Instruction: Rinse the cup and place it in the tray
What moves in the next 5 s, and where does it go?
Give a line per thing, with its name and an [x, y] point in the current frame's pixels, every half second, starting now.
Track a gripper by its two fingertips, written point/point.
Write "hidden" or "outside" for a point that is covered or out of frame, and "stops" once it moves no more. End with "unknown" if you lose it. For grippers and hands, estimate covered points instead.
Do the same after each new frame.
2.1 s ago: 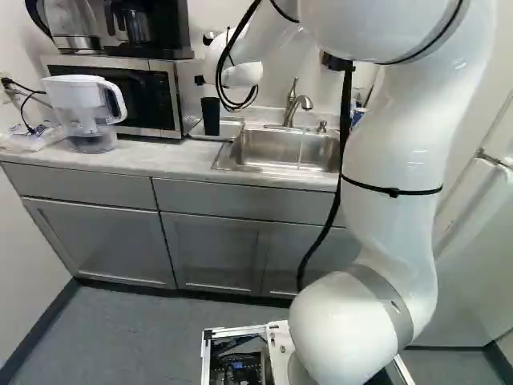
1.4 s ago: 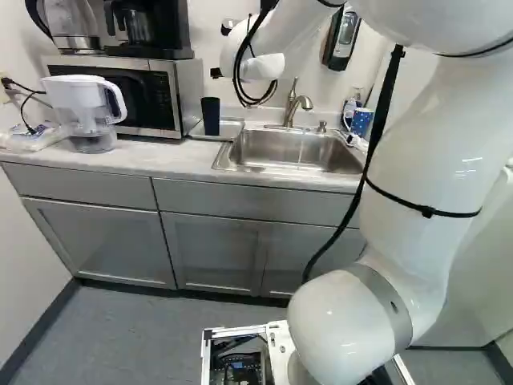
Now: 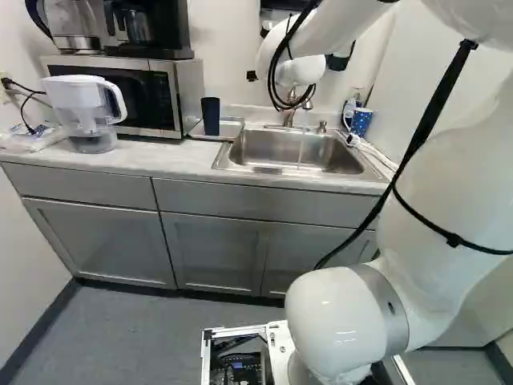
black robot gripper: [252, 82]/[285, 86] [258, 77]/[289, 81] [263, 72]/[294, 76] [267, 68]/[298, 72] [270, 65]/[299, 69] [271, 63]/[301, 67] [273, 63]/[303, 67] [273, 63]/[303, 67] [272, 65]/[302, 70] [271, 67]/[301, 72] [269, 68]/[298, 73]

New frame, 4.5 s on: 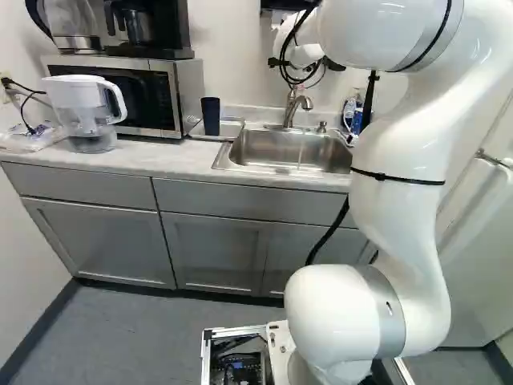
black robot gripper: [271, 67]/[301, 72] [269, 68]/[298, 73] [268, 69]/[296, 74] [267, 70]/[295, 75] [266, 72]/[295, 77] [265, 74]/[294, 78] [265, 75]/[294, 80] [265, 77]/[294, 82] stops

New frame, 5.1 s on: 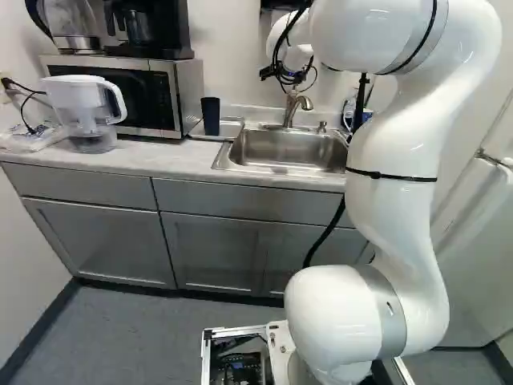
black robot gripper: [263, 80]/[293, 85] [263, 80]/[293, 85] [261, 77]/[292, 82] [258, 74]/[290, 80] [256, 71]/[289, 77] [254, 80]/[289, 86] [255, 91]/[291, 96] [259, 101]/[296, 106] [265, 111]/[302, 115] [274, 113]/[313, 118] [277, 113]/[317, 118]

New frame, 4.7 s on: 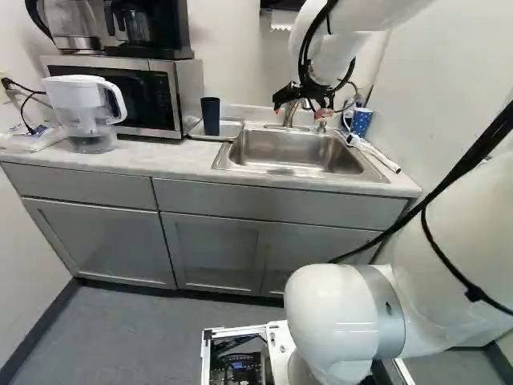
metal faucet handle: [293, 90] [293, 90] [291, 90] [290, 90] [288, 89] [285, 88] [281, 87] [278, 86] [275, 84] stops

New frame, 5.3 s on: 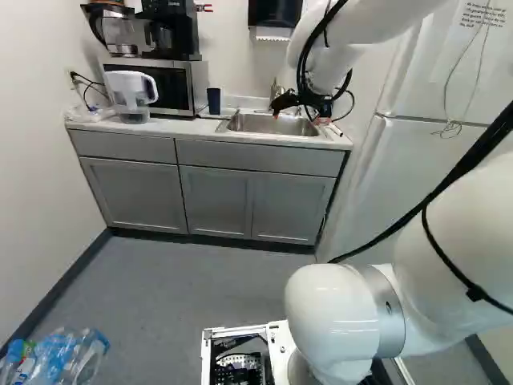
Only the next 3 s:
black robot gripper: [276, 118]/[316, 123] [273, 126]/[313, 132] [270, 137]/[311, 142] [268, 150]/[309, 155] [266, 161]/[308, 166] [265, 167]/[307, 173] [264, 174]/[307, 180]

